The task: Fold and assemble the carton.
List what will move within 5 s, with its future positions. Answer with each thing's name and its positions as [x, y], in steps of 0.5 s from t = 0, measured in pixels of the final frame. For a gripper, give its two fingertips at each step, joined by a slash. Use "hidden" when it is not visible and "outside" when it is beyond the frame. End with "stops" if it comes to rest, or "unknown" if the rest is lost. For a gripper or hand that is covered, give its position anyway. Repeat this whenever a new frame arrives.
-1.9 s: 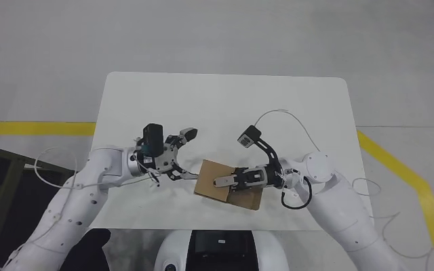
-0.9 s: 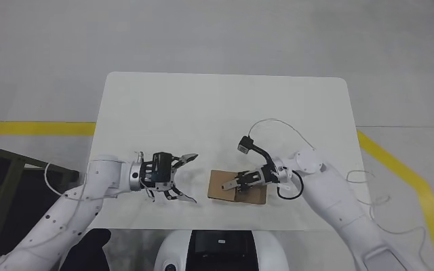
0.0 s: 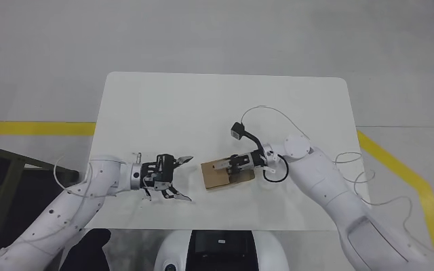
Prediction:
robot's left gripper: [192, 156]/[191, 202] [196, 156]/[199, 200] [201, 160]/[208, 203] [204, 152]/[212, 193] [203, 145]/[212, 184] [210, 145]/[215, 187] [215, 144]/[219, 185] stops
robot's right gripper: [215, 166]/[217, 171] [236, 151]/[235, 158] [255, 149]/[249, 153] [260, 153]/[252, 157] [261, 153]/[252, 158] [255, 158]/[246, 164] [254, 159]/[245, 165] [254, 159]/[246, 164] [254, 159]/[246, 164] [248, 159]/[243, 163] [243, 161]/[243, 161]

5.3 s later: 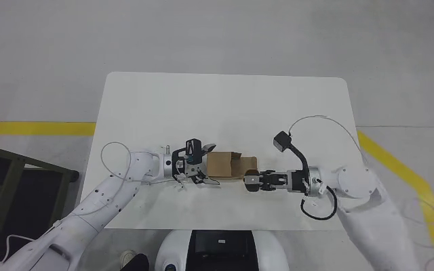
robot's right gripper: [243, 180]/[243, 180] [240, 202]/[240, 202] [241, 184]/[242, 185] [237, 171]/[237, 171] [228, 169]/[228, 169] [225, 166]/[226, 166] [243, 163]/[243, 163] [239, 157]/[239, 157] [239, 160]/[239, 160] [240, 153]/[240, 153] [238, 151]/[238, 151]

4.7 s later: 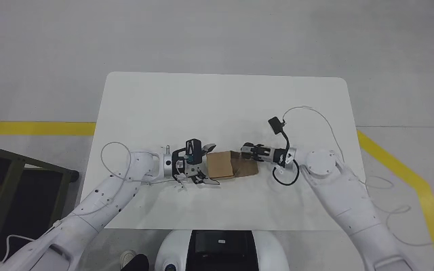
robot's right gripper: [240, 149]/[241, 149] [235, 157]/[235, 157] [227, 165]/[227, 165] [235, 159]/[235, 159] [243, 173]/[243, 173] [237, 169]/[237, 169] [232, 166]/[232, 166] [223, 169]/[223, 169] [220, 169]/[220, 169] [225, 166]/[225, 167] [250, 162]/[250, 162]

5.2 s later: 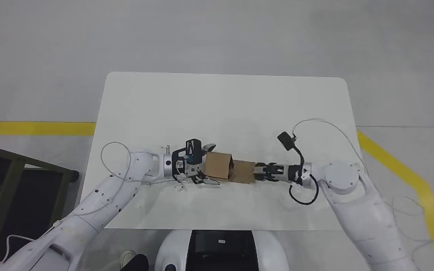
robot's right gripper: [252, 170]/[252, 170] [251, 174]/[255, 176] [251, 175]/[255, 178] [246, 177]/[250, 179] [240, 173]/[243, 176] [236, 170]/[240, 172] [228, 170]/[232, 171] [232, 164]/[240, 167] [236, 162]/[243, 166] [232, 161]/[237, 166] [233, 163]/[234, 166]

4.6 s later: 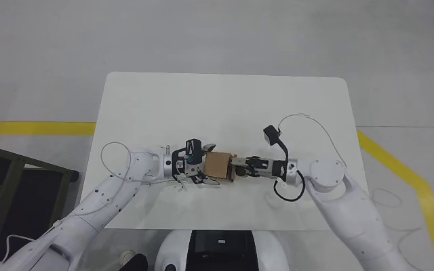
robot's right gripper: [231, 160]/[236, 166] [233, 164]/[234, 167] [235, 168]/[237, 172] [232, 169]/[235, 172] [231, 169]/[234, 172] [231, 169]/[234, 171] [228, 168]/[232, 171] [225, 168]/[229, 171] [229, 165]/[234, 169] [235, 166]/[238, 169] [235, 170]/[235, 171]

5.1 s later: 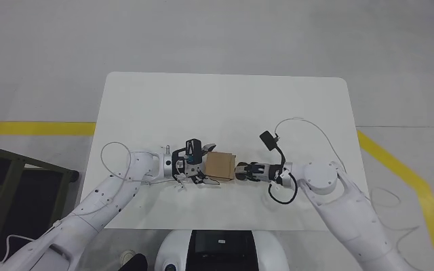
robot's left gripper: [215, 144]/[219, 185] [215, 144]/[219, 185] [215, 144]/[219, 185] [215, 144]/[219, 185] [204, 137]/[212, 177] [177, 121]/[191, 160] [152, 88]/[179, 124] stops
robot's right gripper: [234, 169]/[234, 169] [229, 169]/[229, 169] [228, 168]/[229, 168] [235, 165]/[237, 166] [240, 164]/[244, 168] [238, 163]/[248, 171] [231, 167]/[245, 170] [217, 174]/[241, 167] [202, 178]/[236, 168] [202, 177]/[237, 167] [195, 186]/[235, 174]

